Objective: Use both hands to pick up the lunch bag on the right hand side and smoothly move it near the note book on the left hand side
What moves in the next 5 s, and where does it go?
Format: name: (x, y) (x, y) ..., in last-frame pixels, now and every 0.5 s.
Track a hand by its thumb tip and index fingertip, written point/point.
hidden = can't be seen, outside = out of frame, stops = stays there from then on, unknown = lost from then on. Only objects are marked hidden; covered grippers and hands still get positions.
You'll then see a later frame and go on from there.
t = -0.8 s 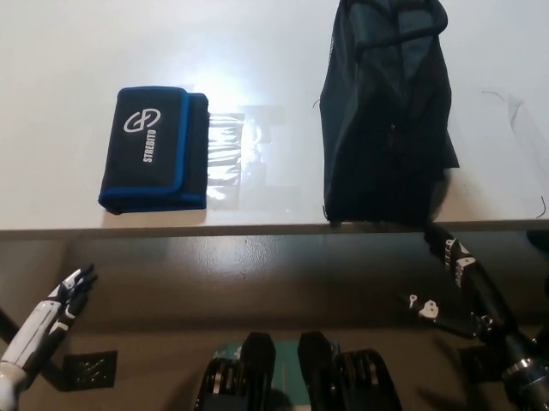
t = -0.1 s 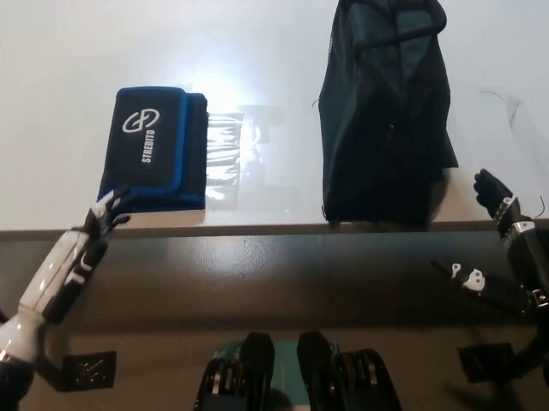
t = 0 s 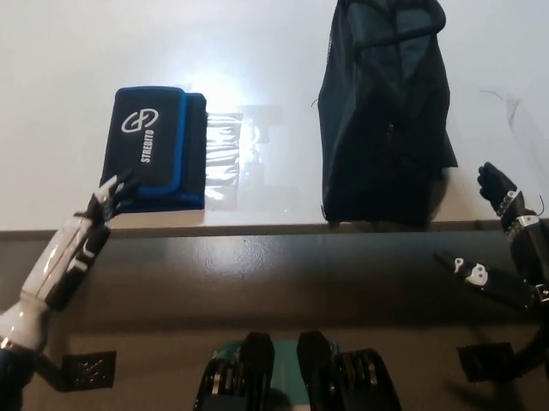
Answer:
dark lunch bag: (386, 109) (386, 109) (386, 109) (386, 109) (386, 109) (376, 106) (364, 106) (332, 108) (293, 112) (267, 114) (250, 114)
left robot hand: (104, 228)/(131, 172) (122, 168)/(152, 116) (166, 82)/(197, 63) (220, 29)/(249, 31) (261, 22)/(286, 30) (300, 44)/(323, 52) (297, 55)/(320, 63) (248, 59)/(274, 65) (196, 51)/(227, 54) (177, 41)/(212, 43) (162, 34)/(199, 36)
right robot hand: (435, 254)/(487, 164) (460, 220)/(514, 139) (492, 115)/(529, 77) (489, 46)/(511, 33) (467, 30)/(477, 22) (439, 30)/(446, 22) (425, 34)/(431, 28) (391, 40)/(395, 33) (350, 43)/(352, 36) (320, 43)/(322, 36) (296, 39)/(300, 33)

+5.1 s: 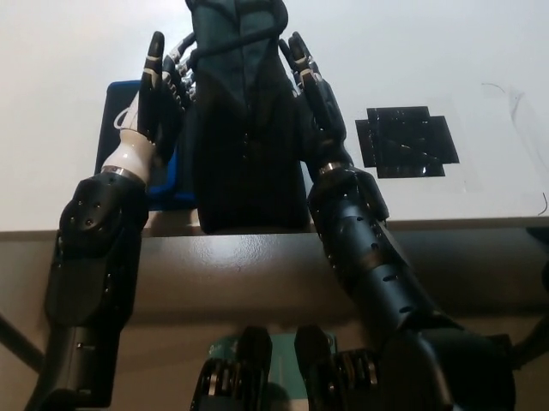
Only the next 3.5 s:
dark lunch bag: (247, 114) (232, 113) (251, 116) stops
left robot hand: (159, 33)/(196, 35) (139, 31)/(175, 33) (114, 69)/(143, 72) (60, 123)/(85, 121) (19, 213)/(47, 194) (11, 267)/(49, 231) (20, 300)/(64, 257) (39, 301)/(83, 263)
right robot hand: (292, 39)/(296, 33) (270, 34)/(278, 27) (305, 70)/(329, 45) (392, 84)/(431, 39) (445, 191)/(489, 135) (439, 244)/(483, 172) (430, 280)/(470, 199) (423, 287)/(458, 207)

